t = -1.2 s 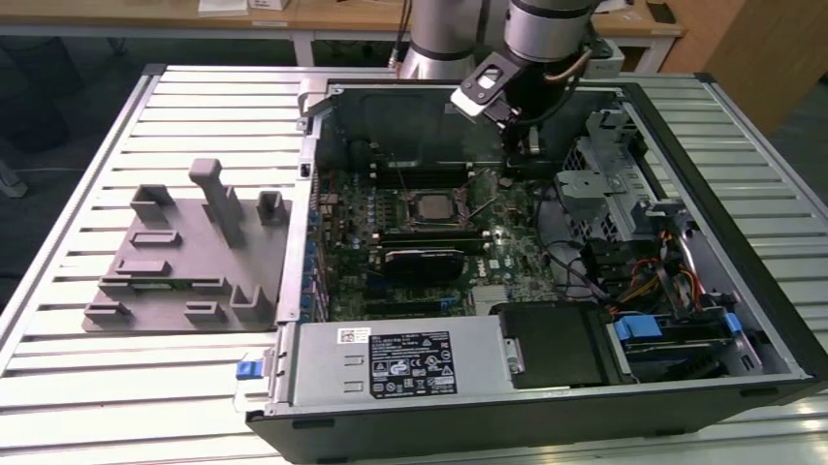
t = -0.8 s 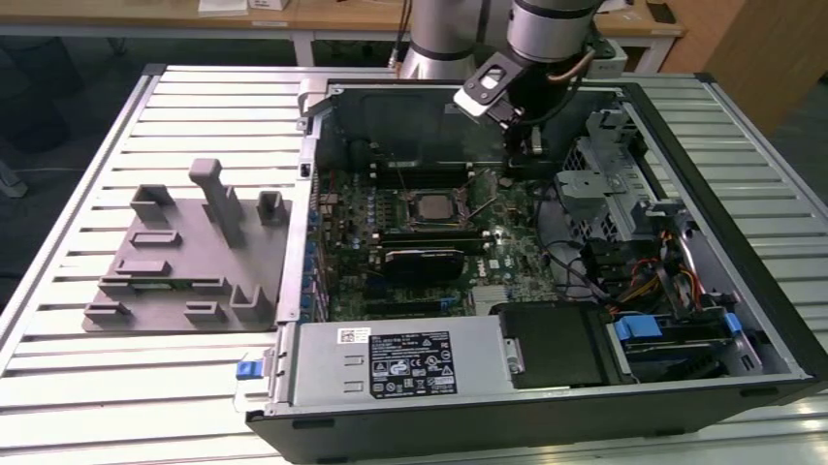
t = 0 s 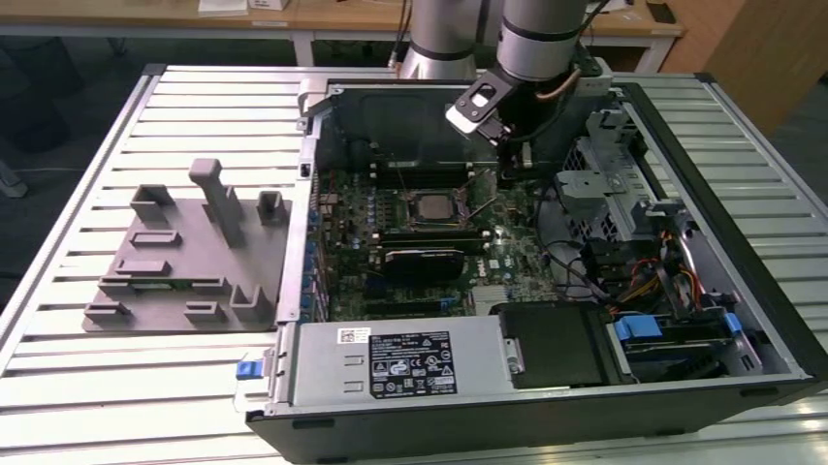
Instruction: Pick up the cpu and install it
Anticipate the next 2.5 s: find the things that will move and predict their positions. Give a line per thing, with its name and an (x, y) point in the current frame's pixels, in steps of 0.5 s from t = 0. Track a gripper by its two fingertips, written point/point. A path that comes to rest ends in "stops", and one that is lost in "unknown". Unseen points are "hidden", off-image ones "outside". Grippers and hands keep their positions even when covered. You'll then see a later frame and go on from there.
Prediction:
metal CPU socket cover: (480, 194) (473, 192) (466, 190) (459, 190) (449, 196) (440, 203)
gripper: (500, 191)/(500, 191) (493, 191)/(493, 191) (486, 191)/(486, 190) (473, 190)/(472, 190) stops

